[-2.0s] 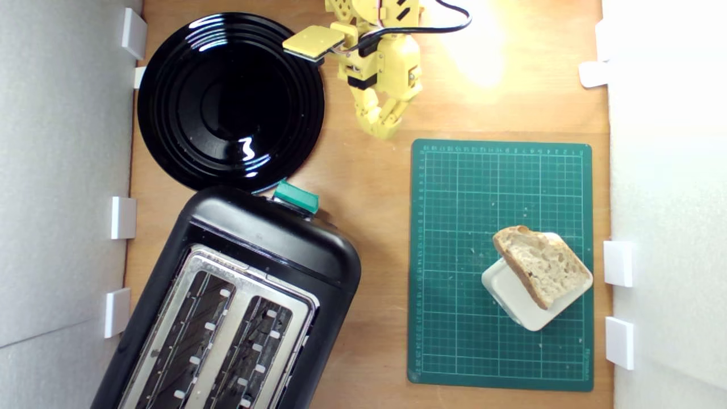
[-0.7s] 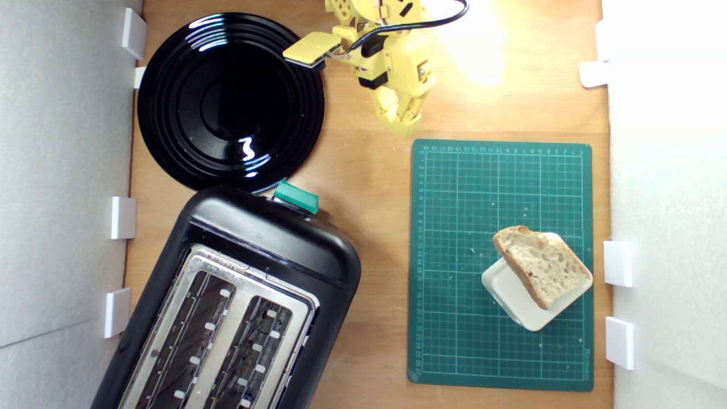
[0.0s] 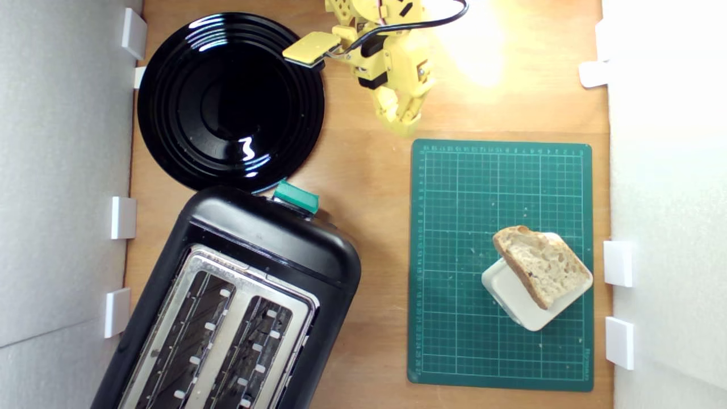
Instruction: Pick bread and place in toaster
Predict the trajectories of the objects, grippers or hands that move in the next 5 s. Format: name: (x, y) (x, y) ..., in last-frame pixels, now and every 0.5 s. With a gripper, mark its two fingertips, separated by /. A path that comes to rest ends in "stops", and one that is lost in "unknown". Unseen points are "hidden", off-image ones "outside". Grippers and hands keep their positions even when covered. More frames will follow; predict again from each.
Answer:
yellow robot gripper: (398, 127)/(404, 133) (398, 127)/(404, 133) (403, 141)/(411, 147) (413, 158)/(421, 164) (424, 169)/(433, 175) (440, 176)/(449, 182) (461, 184)/(471, 189) (467, 189)/(492, 198) (470, 197)/(501, 207) (474, 205)/(510, 216) (477, 214)/(519, 225)

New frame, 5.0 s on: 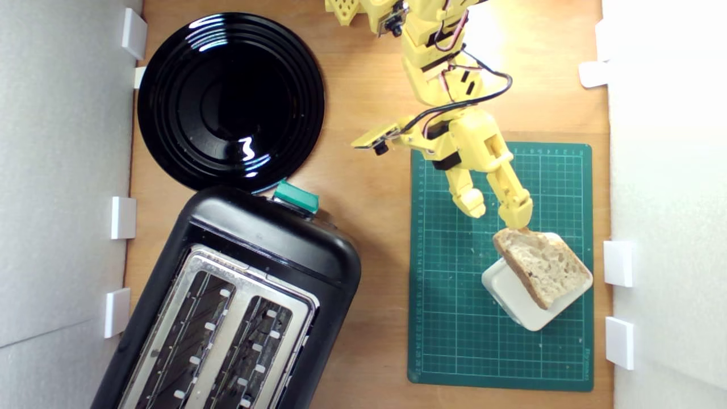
slice of bread: (541, 266) (541, 266) (541, 266) (541, 266) (541, 266) (541, 266) (541, 266) (542, 266) (543, 266) (546, 269) (549, 279)
yellow robot gripper: (477, 214)/(519, 225) (482, 222)/(524, 234) (488, 230)/(530, 241) (494, 235)/(536, 248) (495, 237)/(538, 248) (498, 241)/(543, 252) (501, 243)/(543, 254) (502, 243)/(541, 255) (505, 243)/(539, 256) (508, 244)/(535, 256) (510, 251)/(538, 263)

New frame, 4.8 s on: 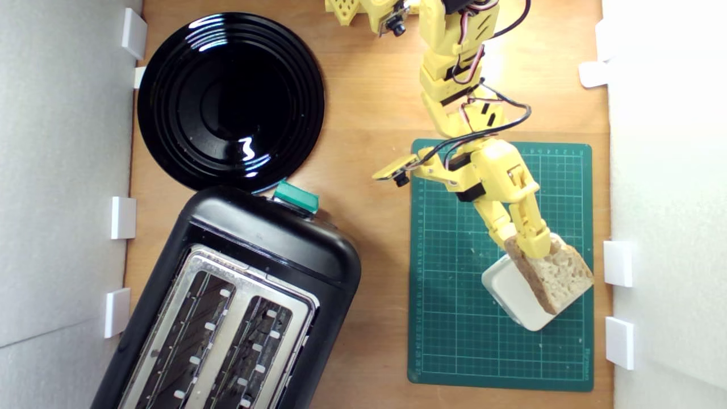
slice of bread: (548, 272) (551, 289) (530, 290) (493, 280) (429, 272) (348, 265) (276, 255) (241, 230) (218, 217) (217, 226) (216, 242)
yellow robot gripper: (510, 247)/(536, 257) (511, 259)/(542, 271) (491, 259)/(529, 268) (458, 251)/(504, 254) (397, 238)/(451, 241) (319, 222)/(380, 231) (251, 205)/(315, 219) (220, 185)/(279, 203) (199, 176)/(254, 197) (197, 188)/(251, 208) (197, 205)/(250, 224)

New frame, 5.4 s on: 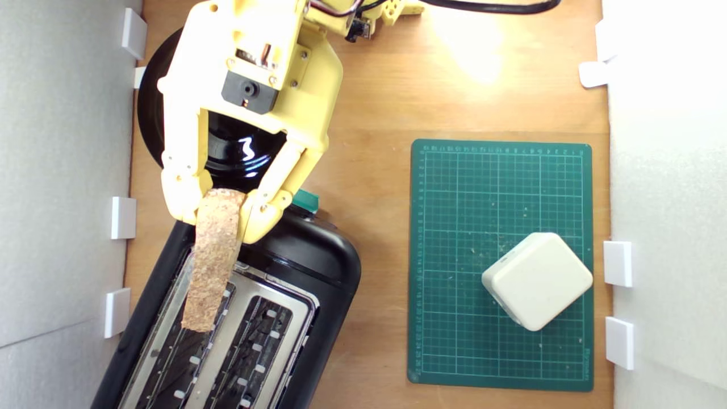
slice of bread: (212, 259) (197, 261) (189, 274) (193, 287) (192, 304) (199, 319) (194, 326) (190, 332) stops
yellow robot gripper: (194, 223)/(247, 241) (179, 228)/(228, 247) (173, 241)/(220, 260) (177, 255)/(223, 272) (176, 274)/(221, 291) (182, 289)/(225, 305) (179, 292)/(220, 309) (176, 295)/(216, 312) (175, 296)/(214, 314) stops

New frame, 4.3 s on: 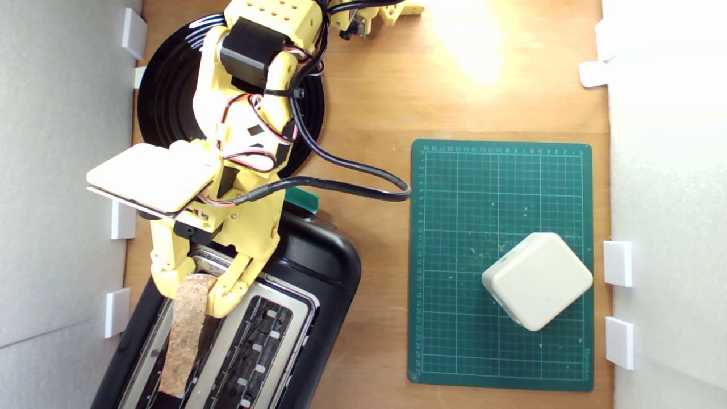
yellow robot gripper: (174, 297)/(214, 315) (172, 293)/(217, 314) (170, 290)/(221, 313) (180, 286)/(236, 307) (162, 261)/(225, 283) (132, 200)/(203, 232) (186, 147)/(256, 177) (292, 146)/(352, 158) (333, 144)/(383, 151) (358, 143)/(398, 148) (360, 138)/(385, 150)

